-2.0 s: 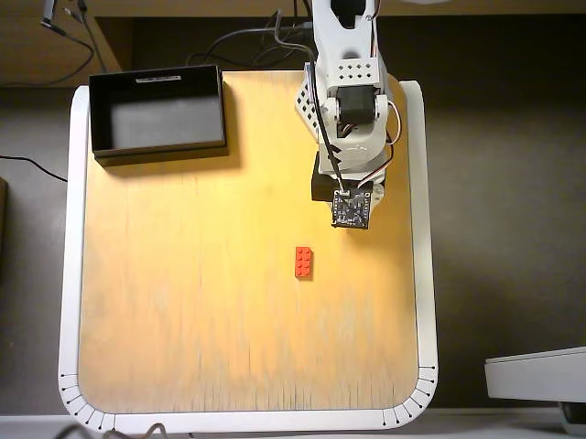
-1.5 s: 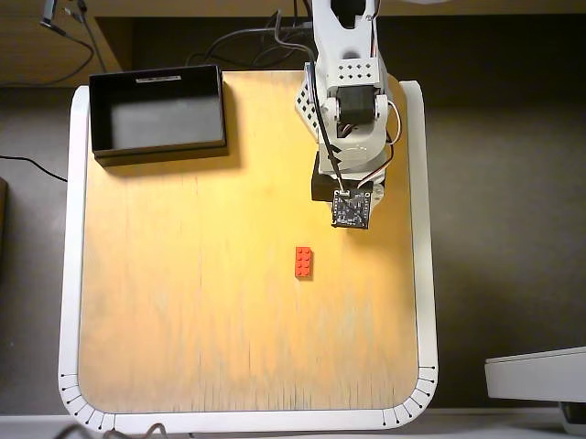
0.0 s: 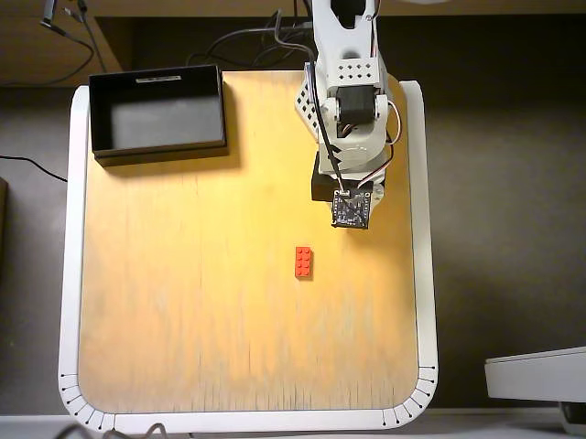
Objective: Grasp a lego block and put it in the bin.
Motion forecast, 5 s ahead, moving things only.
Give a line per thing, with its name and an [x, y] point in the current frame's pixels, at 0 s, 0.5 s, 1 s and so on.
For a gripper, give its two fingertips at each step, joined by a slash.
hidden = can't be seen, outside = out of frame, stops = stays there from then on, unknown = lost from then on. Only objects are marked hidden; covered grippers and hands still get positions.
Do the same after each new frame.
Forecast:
gripper: [385, 308]/[384, 308] [385, 308]/[385, 308] [370, 313]/[370, 313] [337, 369]/[337, 368] [294, 397]/[298, 391] [277, 398]/[282, 384] [263, 399]/[268, 383] [262, 409]/[269, 393] [276, 413]/[281, 396] [276, 415]/[280, 400] [276, 415]/[277, 409]

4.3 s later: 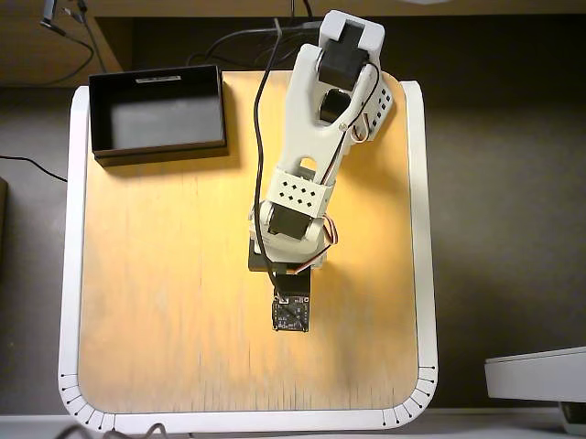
red lego brick: hidden [294, 262] [294, 262] [241, 239] [189, 215] [149, 147] [131, 117] [130, 103] [148, 109] [162, 111] [168, 112]
gripper: [276, 414]/[281, 397] [276, 415]/[278, 407] [276, 415]/[277, 409] [236, 403]/[238, 398] [79, 311]/[84, 308] outside outside outside [4, 126]/[12, 129] outside/[20, 136] [2, 161]/[24, 167]

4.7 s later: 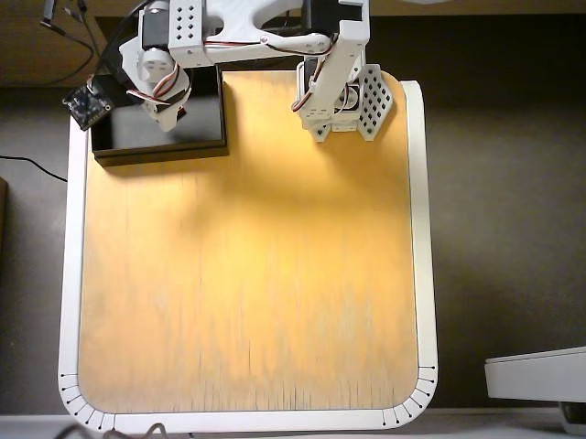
gripper: outside/[19, 134] [25, 226]/[43, 224] [201, 388]/[200, 386] [386, 391]/[385, 391] [410, 312]/[410, 312] [373, 311]/[372, 312] [370, 309]/[370, 309] [360, 310]/[360, 310] [366, 310]/[365, 310] [375, 309]/[374, 309] [375, 309]/[374, 309]

